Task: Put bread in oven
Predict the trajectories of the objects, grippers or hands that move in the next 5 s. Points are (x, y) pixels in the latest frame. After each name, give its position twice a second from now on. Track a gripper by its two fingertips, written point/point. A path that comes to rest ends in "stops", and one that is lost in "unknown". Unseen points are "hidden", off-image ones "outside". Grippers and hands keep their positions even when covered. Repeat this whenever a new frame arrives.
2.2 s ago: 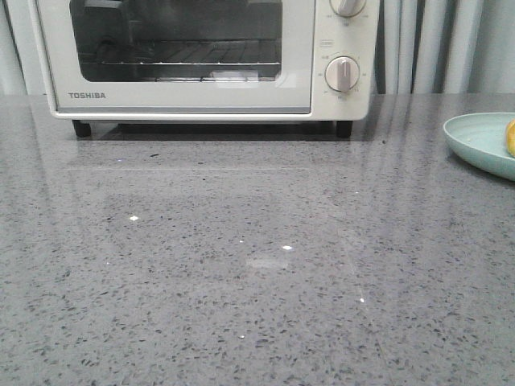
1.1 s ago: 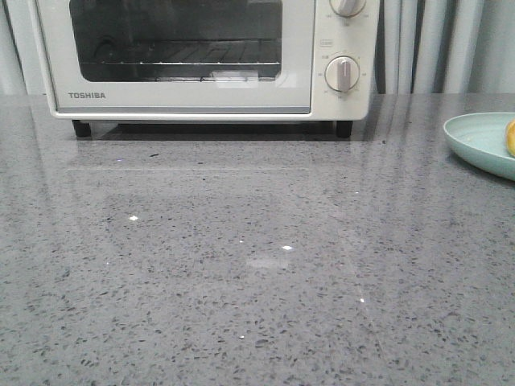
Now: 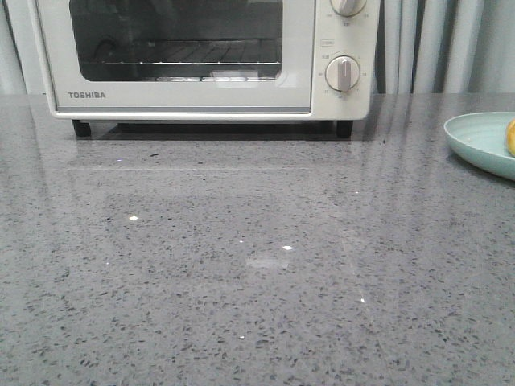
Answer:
oven door with glass window: (178, 50) (178, 50) (178, 50) (178, 50) (176, 51) (175, 51) (171, 86) (166, 138) stops

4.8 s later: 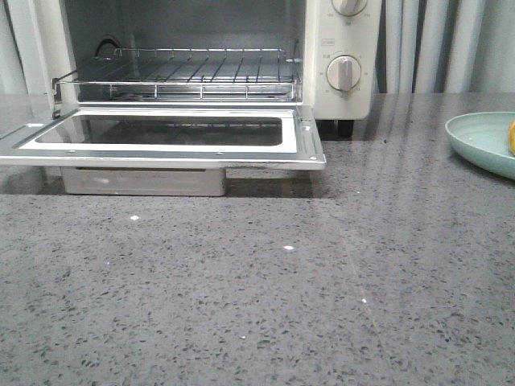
golden croissant bread: (512, 138) (512, 138) (512, 138) (512, 138) (504, 48) (489, 7) hidden (302, 2) (228, 18) (191, 34) (203, 39)
black gripper: outside outside outside outside outside outside outside outside (189, 3)/(200, 2) (181, 21)/(193, 15) (190, 31)/(202, 24)

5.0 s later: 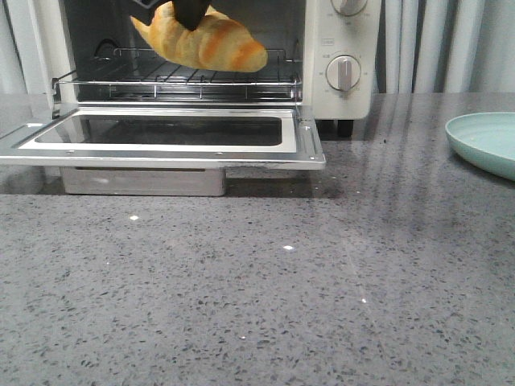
golden croissant bread: (201, 39) (218, 47) (218, 50) stops
black gripper: (192, 30)/(201, 23) (177, 39)/(211, 26) outside outside outside outside outside outside outside outside outside

